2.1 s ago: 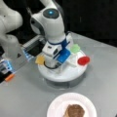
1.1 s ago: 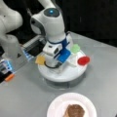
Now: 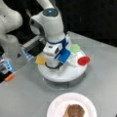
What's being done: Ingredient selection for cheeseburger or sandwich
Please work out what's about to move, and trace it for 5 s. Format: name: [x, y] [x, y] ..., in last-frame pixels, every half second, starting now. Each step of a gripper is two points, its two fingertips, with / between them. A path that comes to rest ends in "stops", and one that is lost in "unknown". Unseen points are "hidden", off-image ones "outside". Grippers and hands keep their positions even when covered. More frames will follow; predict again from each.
yellow cheese slice: [41, 61] [41, 61] [41, 62] [42, 65] [42, 67] [43, 69] [45, 70] [46, 72] [50, 74] stops
brown bread slice: hidden hidden hidden [49, 50] [46, 52] [45, 53] [44, 55] [43, 57] [42, 60] stops
green lettuce leaf: [75, 49] [75, 49] [73, 48] [69, 47] [66, 46] [64, 46] hidden hidden [53, 49] stops
red tomato slice: [84, 61] [84, 61] [84, 60] [83, 57] [82, 54] [80, 52] [79, 51] [77, 50] [74, 48] stops
gripper: [58, 67]/[66, 58] [59, 68]/[65, 58] [59, 68]/[65, 58] [61, 68]/[64, 58] [63, 67]/[63, 58] [64, 66]/[62, 57] [65, 66]/[61, 57] [66, 65]/[61, 58] [68, 64]/[60, 58] stops

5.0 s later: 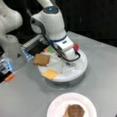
gripper: [68, 64]/[60, 58] [68, 64]/[60, 58] [68, 64]/[60, 57] [67, 64]/[60, 57] [67, 62]/[60, 55] [67, 62]/[60, 55] [68, 59]/[61, 52] [67, 59]/[60, 52] [64, 61]/[61, 52] [62, 60]/[63, 49] [60, 58]/[66, 47]

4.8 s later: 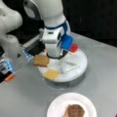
gripper: [60, 58]/[66, 47] [58, 58]/[66, 48] [50, 59]/[61, 47] [42, 64]/[52, 50] [37, 72]/[47, 57] [38, 74]/[45, 59] [38, 79]/[43, 63] [41, 80]/[44, 65] [43, 82]/[45, 67] [45, 81]/[46, 67] [45, 79]/[46, 65]

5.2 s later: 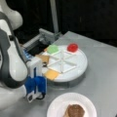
gripper: [46, 78]/[46, 65] [46, 78]/[46, 65] [46, 78]/[47, 65] [46, 78]/[47, 65] [45, 79]/[46, 66] [45, 79]/[45, 66] [46, 80]/[46, 66] [46, 81]/[47, 67] [47, 81]/[47, 67] [48, 81]/[49, 68] [49, 79]/[49, 71]

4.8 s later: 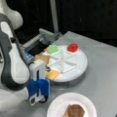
yellow cheese slice: [51, 75] [52, 73] [52, 73] [50, 74] [49, 76] [52, 81] [60, 90] [67, 103] [70, 112] [74, 113] [76, 114]
gripper: [49, 80]/[49, 69] [50, 76]/[50, 73] [50, 75]/[50, 74] [48, 76]/[48, 75] [46, 78]/[46, 78] [49, 82]/[49, 82] [57, 90]/[58, 89] [63, 105]/[63, 104] [67, 112]/[67, 111] [72, 113]/[72, 112] [74, 114]/[74, 113]

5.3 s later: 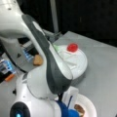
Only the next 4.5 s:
yellow cheese slice: [76, 114] [75, 114] [75, 113] [76, 113] [76, 113] [77, 113] [78, 111] [79, 110] stops
gripper: [73, 114]/[74, 113] [72, 113]/[72, 113] [72, 113]/[72, 112] [73, 112]/[74, 111] [73, 112]/[74, 112] [73, 112]/[74, 112] [74, 113]/[74, 112] [74, 114]/[75, 111] outside/[76, 105] outside/[75, 103]

